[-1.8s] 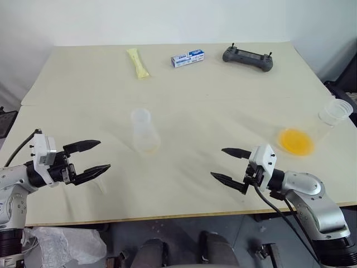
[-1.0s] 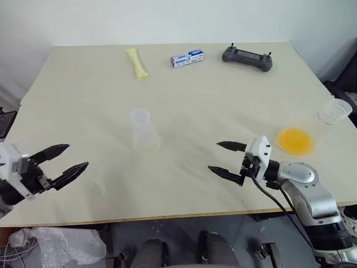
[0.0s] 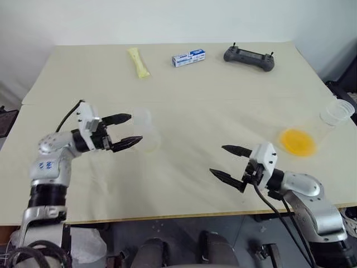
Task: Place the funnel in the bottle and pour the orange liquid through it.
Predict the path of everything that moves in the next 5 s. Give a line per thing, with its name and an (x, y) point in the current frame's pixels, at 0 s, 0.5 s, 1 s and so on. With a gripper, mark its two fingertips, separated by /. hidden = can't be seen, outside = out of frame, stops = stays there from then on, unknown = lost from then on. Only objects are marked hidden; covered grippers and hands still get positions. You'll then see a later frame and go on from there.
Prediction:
translucent conical bottle: (144, 133) (146, 133) (172, 131) (189, 136) (194, 139) (191, 136) (188, 134) stops
clear plastic funnel: (98, 178) (98, 178) (98, 178) (98, 178) (98, 178) (98, 178) (98, 178) (98, 178) (98, 178) (100, 177) (107, 174)
left gripper: (132, 116)/(143, 137) (146, 113)/(156, 128) (174, 111)/(182, 129) (194, 116)/(201, 134) (202, 119)/(206, 143) (199, 118)/(202, 142) (185, 113)/(188, 135) (139, 110)/(146, 131) (86, 140)/(101, 159) (65, 165)/(83, 184) (87, 155)/(98, 176)
right gripper: (221, 147)/(209, 169) (231, 148)/(215, 170) (238, 146)/(222, 169) (242, 148)/(225, 170) (243, 149)/(225, 169) (244, 145)/(225, 166) (242, 143)/(225, 165) (236, 140)/(221, 163) (225, 141)/(214, 164) (217, 145)/(208, 168) (220, 149)/(210, 172)

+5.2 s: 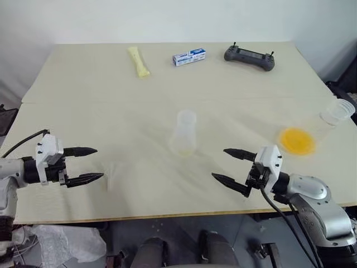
clear plastic funnel: (110, 174) (114, 173) (113, 172) (113, 171) (112, 170) (109, 164) (118, 133) (143, 117) (172, 107) (189, 105) (191, 112)
left gripper: (98, 151)/(104, 174) (109, 157)/(109, 181) (111, 155)/(111, 180) (114, 153)/(113, 178) (116, 153)/(114, 177) (112, 161)/(111, 165) (117, 130)/(117, 132) (141, 114)/(141, 117) (170, 104)/(170, 107) (187, 103)/(186, 107) (191, 109)/(188, 116)
right gripper: (223, 150)/(211, 173) (228, 151)/(215, 174) (229, 149)/(216, 171) (229, 147)/(216, 169) (230, 146)/(216, 168) (230, 145)/(216, 167) (232, 141)/(218, 164) (233, 137)/(218, 160) (233, 132)/(218, 155) (235, 130)/(219, 152) (237, 132)/(220, 153)

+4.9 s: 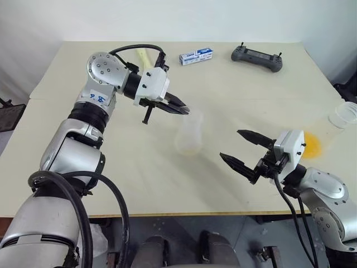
clear plastic carafe: (321, 131) (321, 131) (321, 131) (321, 131) (321, 130) (322, 128) (322, 130) (322, 131) (321, 130) (322, 125) (321, 115)
left gripper: (190, 110)/(189, 114) (196, 104)/(186, 127) (181, 82)/(177, 115) (157, 126)/(159, 150) (165, 133)/(165, 159) (165, 128)/(168, 152) (165, 128)/(169, 152) (164, 128)/(169, 152) (161, 128)/(166, 152) (159, 127)/(164, 152) (159, 122)/(163, 147)
right gripper: (237, 131)/(220, 153) (238, 133)/(220, 154) (265, 135)/(241, 152) (311, 144)/(277, 149) (349, 131)/(312, 130) (354, 114)/(318, 114) (354, 117)/(317, 114) (355, 123)/(320, 119) (354, 122)/(322, 119) (354, 113)/(321, 108) (353, 103)/(319, 98)

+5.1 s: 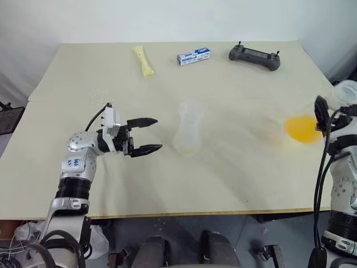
clear plastic carafe: (321, 113) (261, 89) (230, 79) (229, 74) (228, 72) (229, 71) (231, 66) (229, 68) (230, 63) (227, 64) (226, 64)
left gripper: (158, 121)/(163, 146) (161, 111)/(165, 135) (161, 107)/(164, 130) (159, 109)/(163, 133) (159, 110)/(162, 134) (160, 109)/(163, 133) (159, 108)/(163, 132) (159, 109)/(163, 132) (161, 109)/(164, 132) (158, 108)/(162, 132) (152, 108)/(155, 131)
right gripper: (353, 100)/(319, 95) (278, 63)/(248, 81) (235, 67)/(210, 78) (218, 85)/(207, 69) (210, 96)/(203, 69) (208, 102)/(201, 71) (210, 98)/(202, 68) (209, 100)/(200, 70) (210, 96)/(201, 66) (209, 98)/(198, 68) (208, 98)/(196, 69)

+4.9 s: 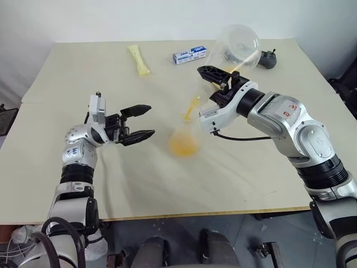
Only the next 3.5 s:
clear plastic carafe: (226, 64) (224, 63) (221, 62) (220, 60) (219, 57) (232, 74) (266, 96) (261, 113)
right gripper: (208, 98)/(197, 69) (207, 98)/(194, 70) (205, 98)/(191, 71) (205, 96)/(189, 70) (204, 93)/(189, 66) (239, 45)/(212, 69) (290, 80)/(255, 82) (282, 95)/(249, 98)

